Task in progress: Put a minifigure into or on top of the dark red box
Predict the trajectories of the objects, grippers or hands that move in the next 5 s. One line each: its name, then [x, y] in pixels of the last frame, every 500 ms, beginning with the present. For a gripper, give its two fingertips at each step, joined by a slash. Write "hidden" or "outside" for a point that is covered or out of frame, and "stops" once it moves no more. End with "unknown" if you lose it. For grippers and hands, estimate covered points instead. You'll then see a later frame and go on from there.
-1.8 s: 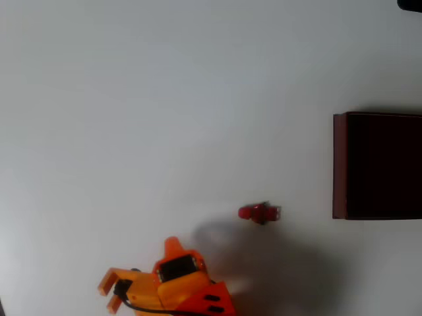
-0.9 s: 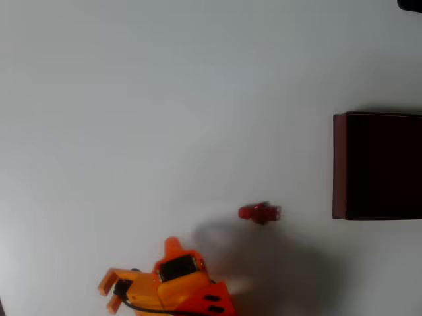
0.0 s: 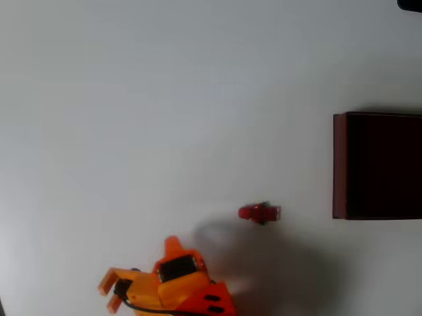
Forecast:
gripper: [174, 241]/[174, 240] [185, 236]/[186, 236] [190, 241]/[194, 232] [202, 213]/[205, 200] [268, 177]/[270, 165] [305, 201]/[307, 183] [289, 228]/[288, 207] [284, 225]/[286, 211] [279, 229]/[280, 211] [269, 229]/[271, 210] [269, 225]/[273, 206]

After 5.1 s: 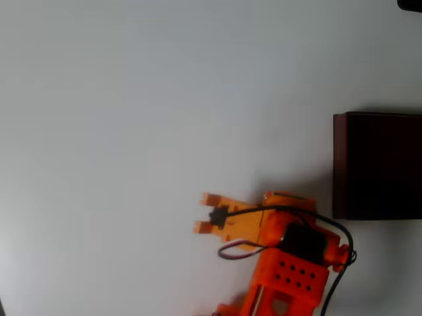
red minifigure: hidden hidden [260, 213] [260, 213] [260, 213] hidden hidden hidden [296, 204] hidden hidden
gripper: [271, 225]/[276, 206] [268, 230]/[273, 210] [268, 224]/[273, 203] [268, 227]/[272, 207] [270, 228]/[274, 207] [267, 231]/[271, 211] [268, 230]/[270, 222] [270, 229]/[272, 222] [309, 215]/[314, 209] [360, 192]/[364, 185] [390, 174]/[394, 167]

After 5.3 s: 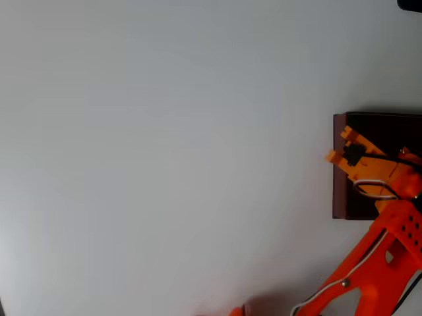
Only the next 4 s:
gripper: [393, 177]/[397, 171] [393, 184]/[414, 151] [280, 197]/[283, 185] [194, 228]/[194, 228] [182, 241]/[182, 241] [180, 240]/[180, 240] [174, 242]/[173, 240] stops

